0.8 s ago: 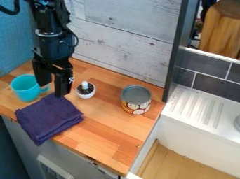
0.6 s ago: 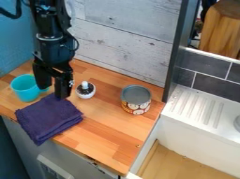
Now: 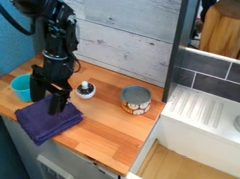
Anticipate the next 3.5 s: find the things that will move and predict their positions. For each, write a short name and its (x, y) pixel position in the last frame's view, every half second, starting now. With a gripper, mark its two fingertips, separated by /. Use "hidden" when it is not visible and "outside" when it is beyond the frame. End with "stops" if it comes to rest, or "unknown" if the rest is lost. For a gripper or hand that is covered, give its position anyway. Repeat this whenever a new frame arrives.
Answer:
folded purple cloth: (48, 117) (48, 117) (52, 121) (79, 125) (109, 130) (112, 134) (107, 135) (107, 135)
black robot gripper: (36, 101)/(53, 114) (36, 109)/(52, 123) (40, 116)/(56, 127) (66, 123)/(84, 130) (96, 127)/(115, 132) (97, 125)/(118, 132) (89, 97)/(110, 105) (79, 80)/(98, 88)

